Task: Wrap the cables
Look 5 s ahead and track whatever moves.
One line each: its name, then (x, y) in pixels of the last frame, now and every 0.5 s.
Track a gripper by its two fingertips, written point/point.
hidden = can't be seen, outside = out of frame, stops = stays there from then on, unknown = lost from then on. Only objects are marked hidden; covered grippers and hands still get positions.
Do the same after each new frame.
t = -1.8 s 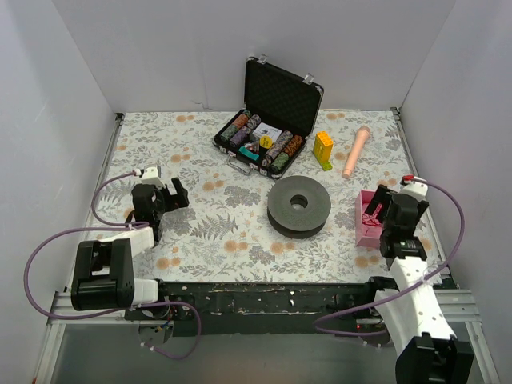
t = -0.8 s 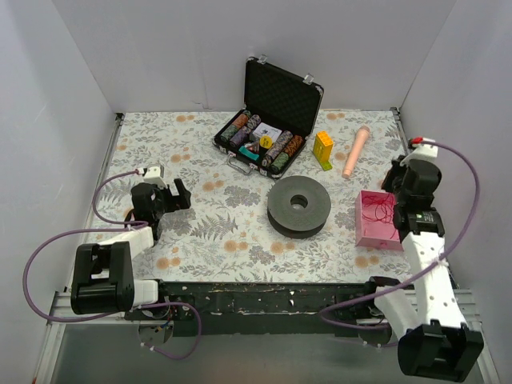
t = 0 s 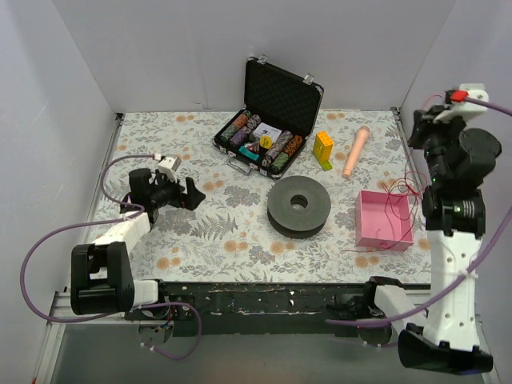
long thin red cable: (402, 197) (330, 195) (294, 210) (277, 221) (264, 205) (255, 176) (249, 179) (247, 167) (245, 150) (249, 131) (270, 103)
short thin red cable: (402, 194) (329, 200) (293, 216) (278, 226) (266, 214) (256, 190) (250, 197) (246, 184) (244, 169) (268, 165) (340, 153)
robot's left gripper: (186, 188)/(206, 195) (271, 134)/(275, 161) (282, 134)/(284, 167) (272, 163)/(272, 166) (261, 151)/(262, 152) (256, 115)/(257, 116) (243, 73)/(244, 75) (239, 62)/(241, 64) (237, 60)/(239, 62) (216, 39)/(218, 40) (191, 36)/(193, 37)
robot's right gripper: (416, 110)/(416, 110) (346, 129)/(346, 129) (294, 158)/(294, 158) (271, 181)/(271, 181) (276, 192)/(281, 177) (281, 224)/(294, 209) (259, 202)/(272, 185) (261, 187)/(274, 171) (260, 188)/(275, 169) (266, 172)/(266, 172) (363, 142)/(363, 142)

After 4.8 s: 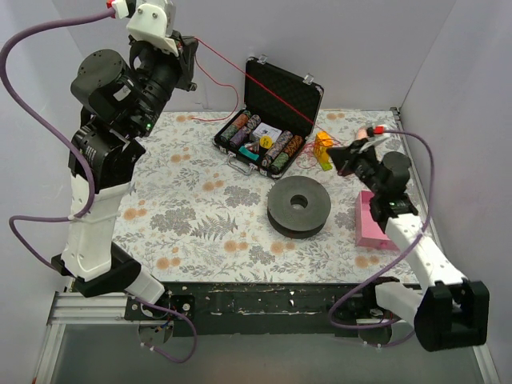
long thin red cable: (258, 100) (287, 109) (305, 124) (294, 142) (269, 129) (264, 128) (262, 129) (198, 144) (133, 156) (127, 161) (191, 178)
short thin red cable: (314, 155) (371, 158) (399, 174) (378, 207) (375, 210) (371, 210) (372, 210) (381, 212) (388, 212) (384, 209) (380, 210)
robot's left gripper: (190, 36)/(192, 37) (190, 36)/(192, 38) (220, 69)/(222, 70) (236, 92)/(238, 93) (199, 54)/(202, 55) (201, 56)/(203, 58) (204, 58)/(206, 59) (115, 15)/(118, 16) outside (99, 25)/(102, 26) (229, 109)/(231, 110)
robot's right gripper: (329, 149)/(329, 149) (390, 147)/(390, 147) (451, 128)/(451, 128) (399, 194)/(417, 204) (385, 185)/(404, 194) (350, 170)/(370, 175) (359, 191)/(361, 192) (417, 187)/(417, 187) (418, 188)/(418, 188) (380, 190)/(391, 196) (365, 154)/(390, 157)

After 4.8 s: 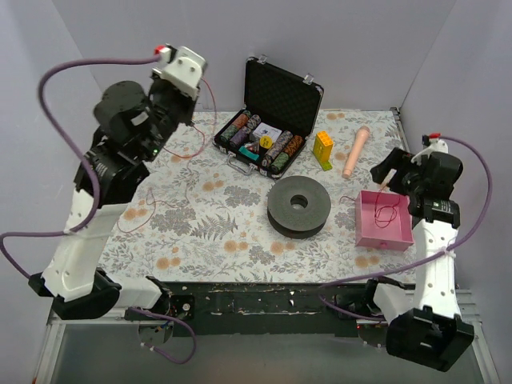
long thin red cable: (174, 168) (214, 192) (207, 199) (203, 201) (206, 200) (203, 207) (200, 210) (206, 205) (210, 201) stops
robot's left gripper: (197, 79)/(199, 80) (249, 132)/(250, 133) (242, 126)/(244, 126) (238, 127)/(240, 127) (197, 145)/(217, 154) (228, 156)/(230, 185) (247, 184)/(246, 191) (247, 173)/(247, 174) (247, 164)/(248, 164) (248, 160)/(248, 161) (237, 164)/(238, 165)
robot's right gripper: (372, 169)/(394, 178) (310, 168)/(325, 156) (239, 185)/(250, 175) (232, 173)/(232, 173) (250, 171)/(250, 171) (250, 196)/(250, 196) (245, 196)/(245, 196) (259, 192)/(261, 185) (259, 187)/(261, 176) (261, 179)/(264, 171) (266, 172)/(266, 172)

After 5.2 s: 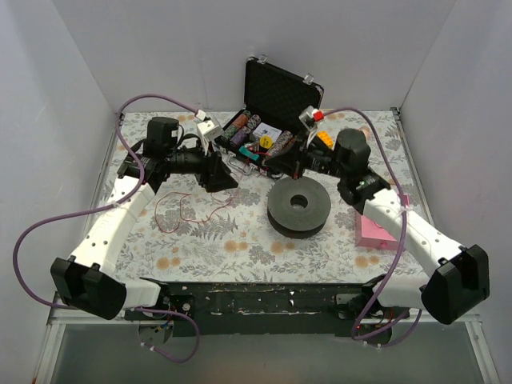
long thin red cable: (206, 201) (214, 217) (214, 218) (215, 214) (211, 210) (211, 210) (210, 209) (209, 210) (211, 218) stops
dark grey spool: (298, 206) (298, 206) (298, 206) (298, 206) (298, 206) (297, 206) (286, 203) (273, 207) (272, 208) stops
robot's left gripper: (231, 172)/(238, 184) (242, 166)/(244, 191) (252, 190)/(252, 202) (249, 184)/(250, 186) (232, 171)/(233, 172) (230, 170)/(231, 170) (229, 170)/(230, 171) (243, 175)/(243, 177) (265, 188)/(266, 189) (268, 198)/(268, 199) (271, 194)/(271, 195)
robot's right gripper: (265, 161)/(265, 161) (255, 194)/(255, 194) (252, 193)/(252, 193) (283, 191)/(291, 181) (323, 194)/(337, 199) (316, 205)/(326, 210) (303, 198)/(303, 198) (287, 213)/(287, 213) (288, 220)/(289, 210) (288, 218)/(290, 200) (277, 194)/(282, 181)

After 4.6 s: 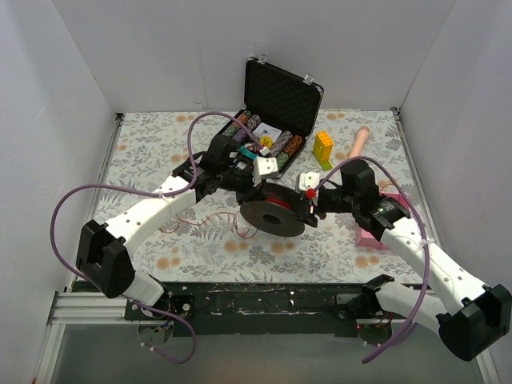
robot's left gripper: (268, 198)/(268, 199) (271, 193)/(272, 195) (271, 193)/(272, 195) (270, 190)/(270, 191) (254, 174)/(255, 178) (239, 167)/(246, 187) (269, 167)/(271, 191) (275, 173)/(274, 193) (273, 186)/(274, 199) (273, 196)/(273, 197) (272, 192)/(273, 196)
robot's right gripper: (287, 216)/(290, 194) (275, 194)/(280, 182) (275, 192)/(278, 186) (277, 190)/(277, 190) (280, 182)/(280, 182) (278, 191)/(278, 191) (280, 198)/(280, 198) (282, 193)/(282, 193) (279, 192)/(279, 192) stops

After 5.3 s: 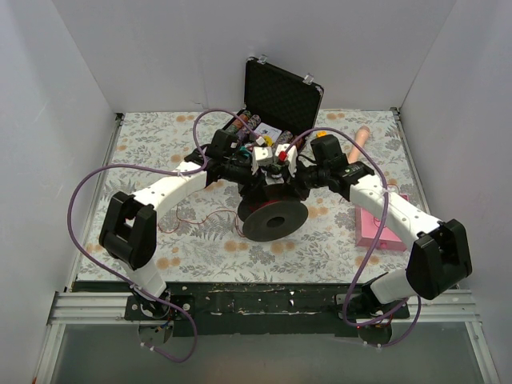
long thin red cable: (211, 218) (211, 218) (211, 218) (211, 218) (211, 218) (211, 218) (211, 217) (212, 213) (204, 199) (200, 196) (196, 193)
dark grey spool: (273, 213) (272, 214) (271, 214) (268, 214) (269, 215) (270, 216) (267, 209) (259, 174) (253, 117) (247, 89) (240, 61)
robot's left gripper: (268, 189)/(270, 200) (266, 190)/(270, 204) (264, 188)/(269, 203) (264, 191)/(265, 210) (268, 187)/(270, 207) (267, 201)/(267, 202) (265, 195)/(266, 196) (252, 159)/(253, 160) (240, 94)/(242, 95) (227, 49)/(229, 50) (219, 41)/(221, 42)
robot's right gripper: (278, 193)/(278, 193) (274, 197)/(274, 197) (268, 198)/(268, 198) (265, 201)/(265, 201) (265, 202)/(265, 202) (267, 200)/(267, 200) (271, 195)/(276, 184) (282, 177)/(292, 165) (274, 186)/(286, 171) (234, 174)/(246, 163) (217, 163)/(231, 158)

